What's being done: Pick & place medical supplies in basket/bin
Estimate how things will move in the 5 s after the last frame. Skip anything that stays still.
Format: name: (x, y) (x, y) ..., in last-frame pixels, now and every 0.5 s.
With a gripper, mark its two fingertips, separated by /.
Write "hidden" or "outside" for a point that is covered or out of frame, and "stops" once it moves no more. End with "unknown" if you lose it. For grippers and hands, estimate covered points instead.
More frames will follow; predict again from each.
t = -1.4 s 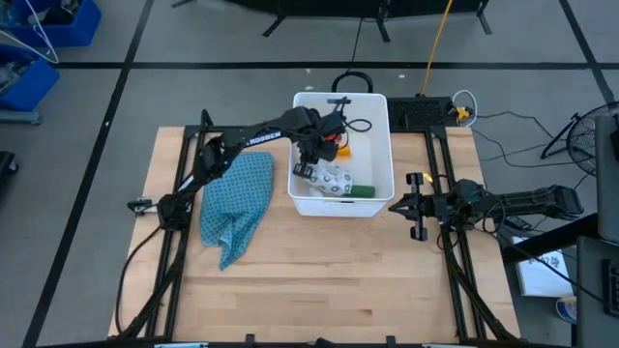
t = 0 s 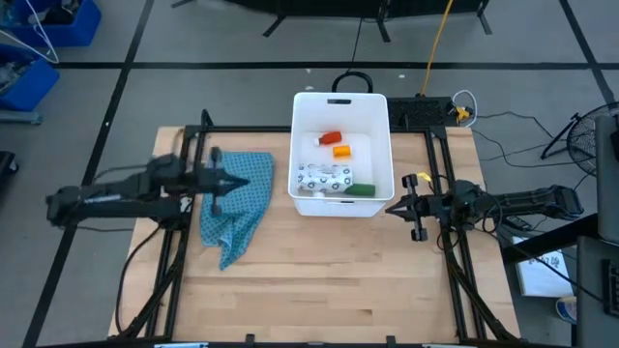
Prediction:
robot's left gripper: (252, 179)/(252, 180) (236, 189)/(236, 189) (241, 199)/(241, 199) stops

